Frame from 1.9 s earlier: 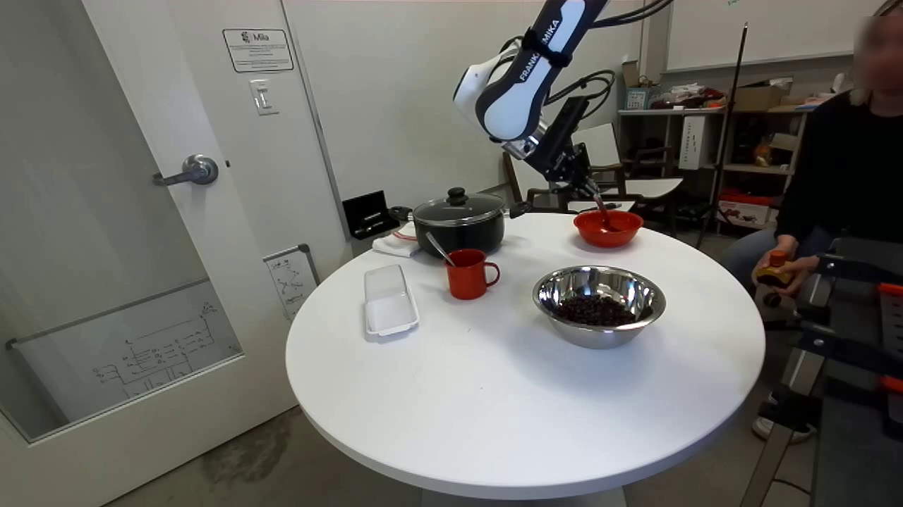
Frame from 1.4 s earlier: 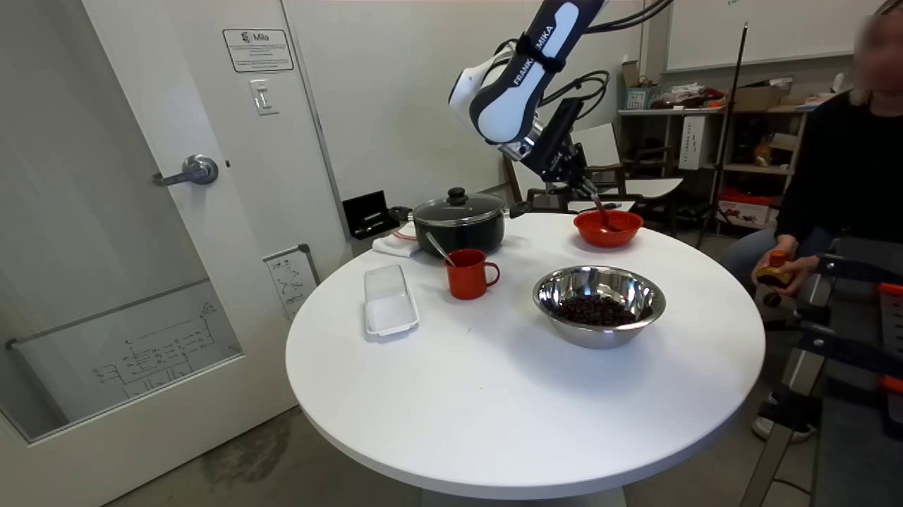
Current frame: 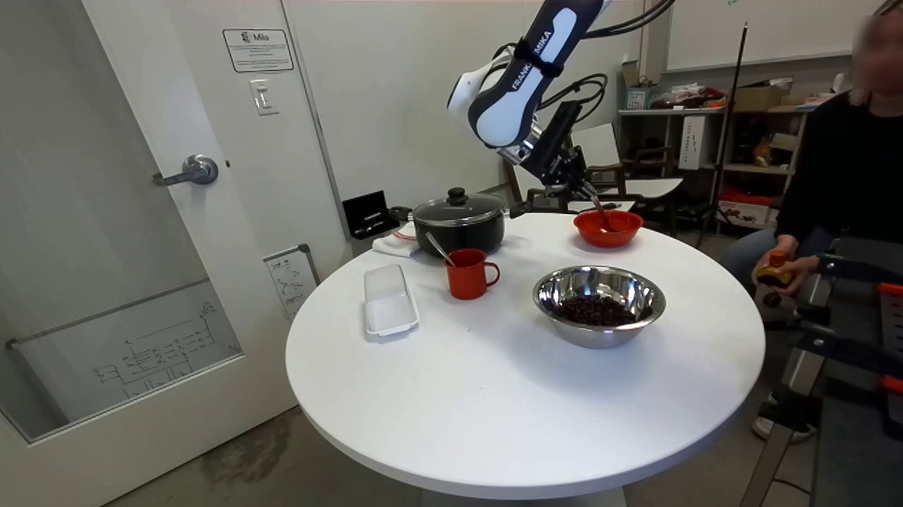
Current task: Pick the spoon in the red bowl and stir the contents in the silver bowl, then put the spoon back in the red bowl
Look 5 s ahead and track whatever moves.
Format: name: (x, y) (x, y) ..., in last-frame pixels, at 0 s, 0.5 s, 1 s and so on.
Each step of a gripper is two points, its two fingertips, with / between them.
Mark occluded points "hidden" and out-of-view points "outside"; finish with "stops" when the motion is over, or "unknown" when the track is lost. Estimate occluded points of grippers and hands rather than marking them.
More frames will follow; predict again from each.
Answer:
gripper: (594, 193)/(593, 194) (587, 202)/(586, 203) (586, 200)/(586, 201) (591, 204)/(591, 206) (589, 206)/(588, 208) (591, 208)/(591, 209) (594, 205)/(592, 212) (592, 190)/(586, 219) (579, 179)/(575, 210) (566, 147)/(566, 167) (551, 142)/(560, 155)

